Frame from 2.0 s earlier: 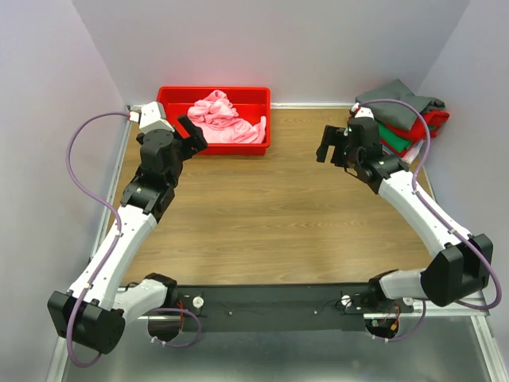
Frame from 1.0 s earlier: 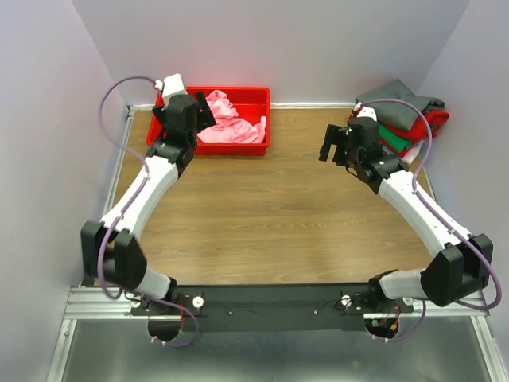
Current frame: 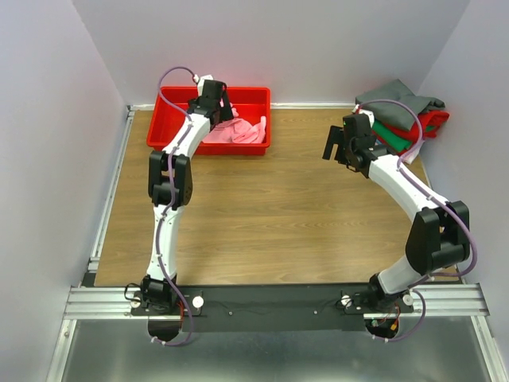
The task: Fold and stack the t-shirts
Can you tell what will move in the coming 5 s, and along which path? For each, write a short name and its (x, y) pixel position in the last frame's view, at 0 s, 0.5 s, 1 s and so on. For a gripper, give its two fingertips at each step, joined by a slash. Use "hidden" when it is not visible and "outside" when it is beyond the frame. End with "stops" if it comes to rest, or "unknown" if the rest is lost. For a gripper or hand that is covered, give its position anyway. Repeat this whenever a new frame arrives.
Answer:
pink t-shirt: (225, 123) (225, 123) (226, 124) (227, 123) (217, 97) (227, 156) (239, 227) (239, 227) (239, 227) (238, 227) (245, 222)
robot's left gripper: (203, 122)/(224, 116) (208, 129)/(227, 122) (221, 127)/(222, 126) (219, 112)/(219, 112) (206, 59)/(206, 59) (189, 58)/(189, 58) (232, 159)/(255, 159) (194, 210)/(218, 201) (183, 210)/(204, 197) (184, 200)/(206, 188) (180, 201)/(202, 189)
robot's right gripper: (328, 153)/(353, 159) (328, 152)/(352, 158) (330, 152)/(354, 158) (328, 151)/(351, 158) (329, 144)/(352, 152) (334, 144)/(358, 152) (329, 172)/(352, 178) (288, 216)/(310, 215) (268, 253)/(288, 249) (260, 277)/(270, 274) (277, 256)/(277, 256)

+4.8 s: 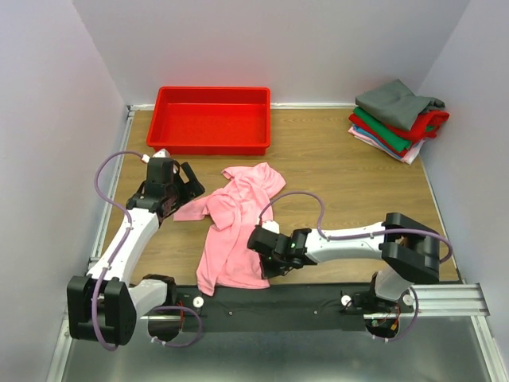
pink t-shirt: (237, 228) (256, 213) (271, 202) (276, 198) (276, 198) (276, 198) (276, 198) (276, 198) (276, 198) (278, 196) (280, 194)
robot's left gripper: (181, 199)/(203, 188) (181, 202)/(203, 192) (187, 215)/(206, 206) (200, 225)/(218, 218) (207, 241)/(221, 236) (206, 235)/(221, 230) (207, 238)/(222, 234) (207, 239)/(221, 235) (206, 238)/(220, 235) (207, 241)/(221, 238) (217, 241)/(221, 240)
robot's right gripper: (263, 275)/(263, 275) (307, 218)/(307, 218) (326, 192)/(326, 192) (327, 182)/(328, 183) (319, 183)/(336, 188) (324, 205)/(341, 210) (335, 216)/(350, 223) (342, 221)/(351, 225) (346, 221)/(346, 221) (351, 215)/(351, 215) (354, 211)/(354, 211)

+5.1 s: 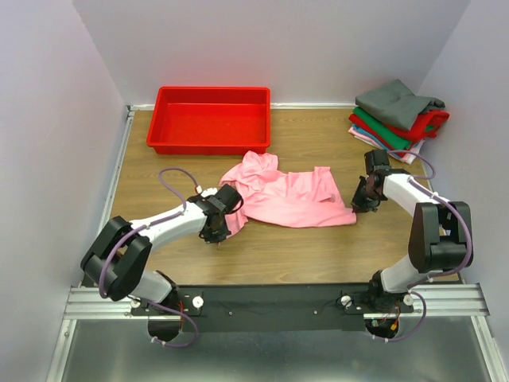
pink t-shirt: (281, 194) (289, 181) (261, 139) (251, 143) (270, 141) (274, 105) (251, 138) (273, 203) (282, 221) (280, 212) (279, 209)
robot's left gripper: (220, 240)/(220, 240) (213, 172)/(213, 172) (166, 96)/(166, 96) (86, 97)/(86, 97) (176, 70)/(176, 70) (161, 36)/(161, 36) (116, 86)/(116, 86) (113, 97)/(113, 97) (221, 101)/(236, 102) (204, 110)/(230, 110) (208, 187)/(232, 183)
robot's right gripper: (355, 211)/(355, 211) (363, 173)/(363, 173) (387, 102)/(387, 102) (435, 90)/(435, 90) (401, 96)/(401, 96) (414, 67)/(414, 67) (439, 103)/(439, 103) (451, 119)/(451, 119) (375, 145)/(382, 148) (359, 139)/(383, 147) (345, 180)/(368, 188)

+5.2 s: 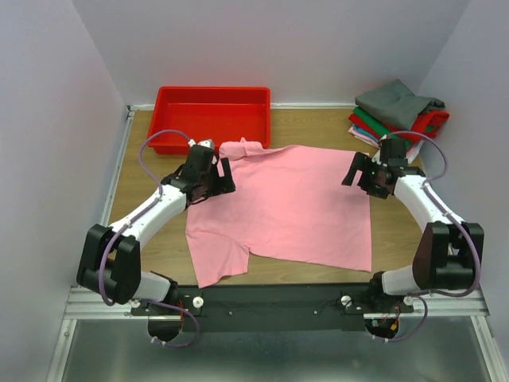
pink t-shirt: (279, 209) (279, 208) (283, 201) (286, 193) (288, 188) stops
robot's left gripper: (211, 190)/(234, 186) (219, 200)/(240, 195) (225, 184)/(247, 181) (226, 171)/(247, 168) (209, 161)/(233, 157) (209, 225)/(233, 219) (204, 248)/(223, 237) (213, 246)/(219, 243) (218, 238)/(218, 238) (215, 234)/(215, 234) (214, 229)/(214, 229)
robot's right gripper: (344, 183)/(366, 192) (341, 192)/(362, 201) (343, 186)/(364, 195) (346, 173)/(368, 181) (346, 169)/(367, 178) (351, 196)/(373, 207) (352, 202)/(374, 214) (353, 206)/(376, 219) (357, 218)/(378, 231) (359, 236)/(372, 246) (363, 239)/(372, 248)

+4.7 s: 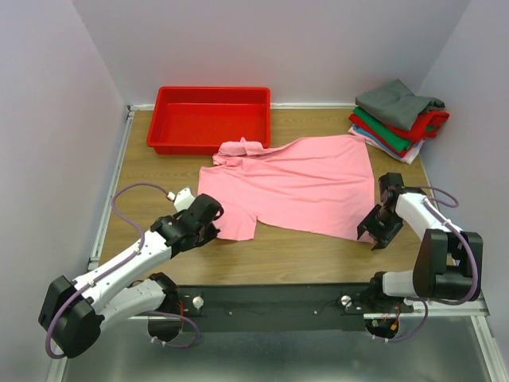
robot's left gripper: (214, 232)/(214, 232) (213, 228)/(213, 228) (211, 226)/(211, 226) (208, 219)/(208, 219) (202, 226)/(202, 226) (199, 231)/(199, 231) (214, 211)/(214, 211) (210, 183)/(210, 183) (214, 168)/(214, 168) (216, 163)/(216, 163) (218, 160)/(218, 160)
robot's right gripper: (360, 238)/(372, 248) (364, 239)/(372, 246) (368, 237)/(368, 237) (371, 229)/(371, 229) (374, 237)/(374, 237) (374, 244)/(374, 244) (369, 240)/(369, 240) (367, 213)/(367, 213) (364, 205)/(364, 205) (365, 203)/(365, 203) (369, 202)/(369, 202)

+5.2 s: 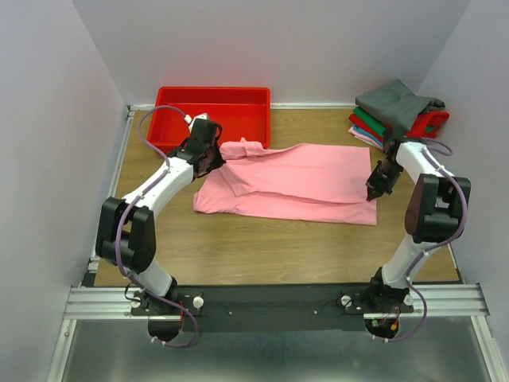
pink t-shirt: (289, 181) (289, 181) (289, 181) (289, 181) (289, 181) (289, 181) (288, 186) (287, 191) (285, 196) (285, 201) (285, 201)
robot's left gripper: (219, 161)/(219, 161) (208, 156)/(229, 150) (189, 195)/(209, 186) (189, 208)/(205, 200) (193, 209)/(203, 204) (199, 208)/(199, 208) (194, 206)/(194, 206) (190, 211)/(190, 211) (185, 223)/(185, 223) (173, 226)/(196, 213) (210, 209)/(231, 202)
robot's right gripper: (369, 200)/(369, 200) (364, 178)/(380, 188) (367, 209)/(382, 218) (368, 213)/(382, 221) (371, 215)/(380, 221) (374, 218)/(374, 218) (379, 221)/(379, 221) (381, 228)/(381, 228) (382, 230)/(382, 230) (371, 224)/(388, 235) (365, 217)/(381, 229)

